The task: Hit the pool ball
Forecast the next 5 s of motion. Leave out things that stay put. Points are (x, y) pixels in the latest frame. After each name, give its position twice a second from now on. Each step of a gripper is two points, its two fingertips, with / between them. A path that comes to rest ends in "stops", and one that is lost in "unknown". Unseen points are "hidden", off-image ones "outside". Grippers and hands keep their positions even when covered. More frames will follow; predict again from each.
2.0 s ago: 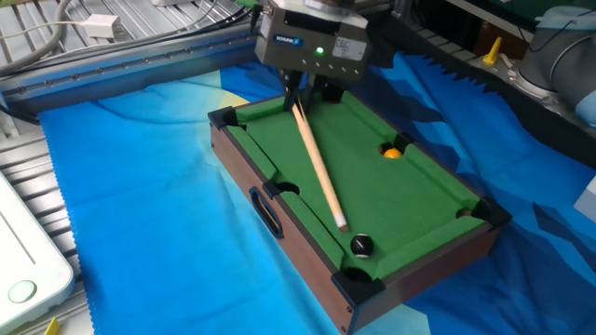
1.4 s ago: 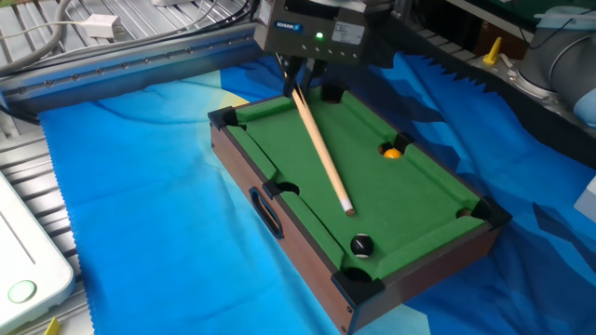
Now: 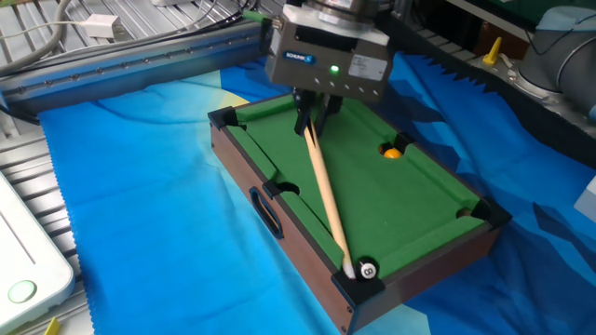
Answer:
wooden pool cue: (323, 175) (311, 147) (304, 116) (307, 102) (309, 98) (311, 102) (313, 105) (301, 114) (279, 121) (273, 126) (277, 130)
black eight ball: (367, 268) (353, 273) stops
robot gripper: (299, 134)/(318, 137) (288, 111)/(306, 113) (280, 82)/(298, 84) (284, 64)/(303, 66) (283, 60)/(302, 61) (279, 69)/(296, 68) (275, 77)/(291, 74) (273, 80)/(293, 81) (276, 89)/(295, 93) (284, 97)/(302, 102) (295, 102)/(311, 107)

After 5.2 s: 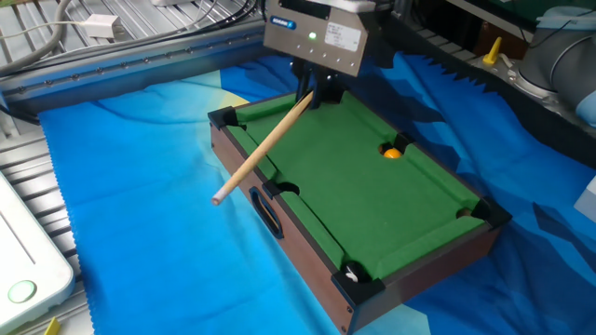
wooden pool cue: (278, 131) (288, 129) (300, 127) (299, 129) (297, 131) stops
robot gripper: (299, 104)/(315, 109) (308, 102)/(324, 106) (319, 99)/(336, 102) (316, 101)/(335, 105) (313, 105)/(333, 108) (310, 108)/(331, 112) (302, 103)/(336, 111) (294, 82)/(338, 94) (294, 61)/(335, 76) (304, 55)/(331, 68) (314, 49)/(326, 61)

